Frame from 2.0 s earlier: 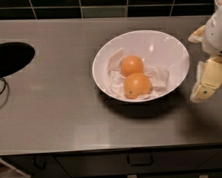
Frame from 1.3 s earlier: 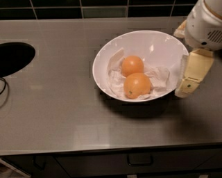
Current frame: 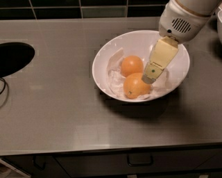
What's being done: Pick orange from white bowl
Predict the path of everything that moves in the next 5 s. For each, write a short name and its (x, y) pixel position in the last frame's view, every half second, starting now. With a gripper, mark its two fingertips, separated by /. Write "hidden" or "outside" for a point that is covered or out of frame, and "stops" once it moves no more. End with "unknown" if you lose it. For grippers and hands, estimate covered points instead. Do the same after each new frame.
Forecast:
robot gripper: (148, 82)/(162, 31) (146, 80)/(162, 30) (143, 79)/(161, 30) (133, 80)/(157, 37) (127, 83)/(154, 43) (124, 86)/(152, 49) (123, 89)/(150, 56) (125, 89)/(150, 61) (128, 89)/(151, 64) (130, 89)/(151, 68) (130, 90)/(150, 71)

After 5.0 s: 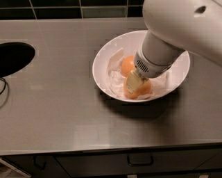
robot gripper: (130, 90)/(150, 71) (129, 91)/(149, 72) (128, 92)/(148, 74) (127, 94)/(146, 76) (126, 95)/(144, 78) (127, 95)/(144, 78) (128, 95)/(145, 78) (128, 95)/(145, 78) (128, 95)/(145, 78) (127, 96)/(145, 78) (126, 97)/(145, 80)

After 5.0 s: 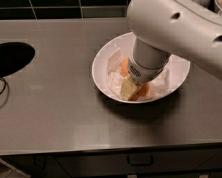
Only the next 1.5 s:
orange: (136, 88) (136, 87) (133, 85) (131, 83)
robot gripper: (126, 97)/(145, 80) (125, 97)/(144, 79) (122, 95)/(142, 76) (121, 94)/(141, 74)

